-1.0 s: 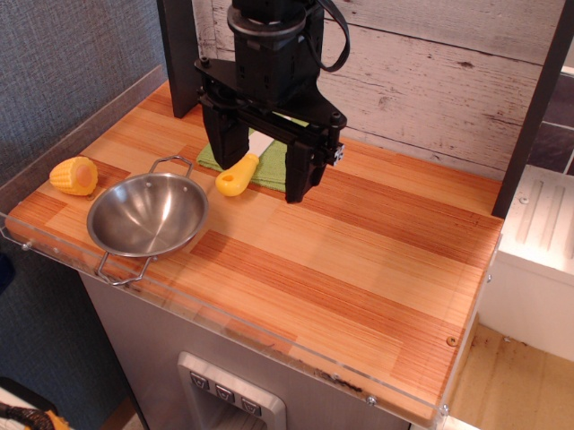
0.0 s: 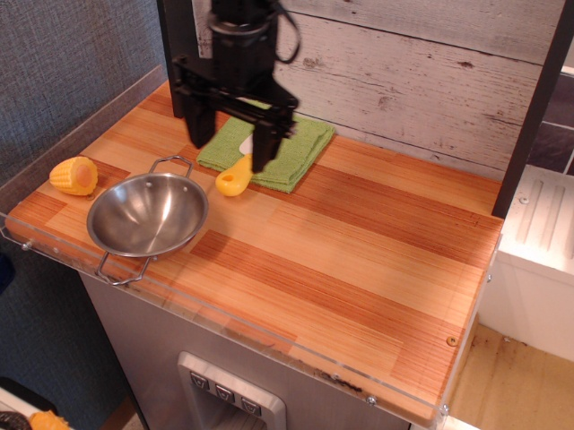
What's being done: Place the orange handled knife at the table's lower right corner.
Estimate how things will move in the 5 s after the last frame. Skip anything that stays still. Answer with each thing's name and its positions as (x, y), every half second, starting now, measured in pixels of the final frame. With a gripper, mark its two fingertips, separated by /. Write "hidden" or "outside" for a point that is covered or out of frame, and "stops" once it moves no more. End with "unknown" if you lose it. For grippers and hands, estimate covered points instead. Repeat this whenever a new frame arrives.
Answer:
toy knife with orange handle: (253, 156) (253, 156) (253, 156) (259, 146) (291, 95) (359, 165) (413, 267) (405, 304) (403, 310) stops
black robot gripper: (199, 147)/(258, 171) (202, 169)/(258, 188) (206, 178)/(259, 198) (220, 179)/(251, 190) (248, 135)/(283, 148) (308, 212)/(349, 229) (363, 318)/(411, 340) (368, 337)/(427, 360) (346, 332)/(425, 373) (274, 251)/(352, 288) (250, 233)/(326, 265)

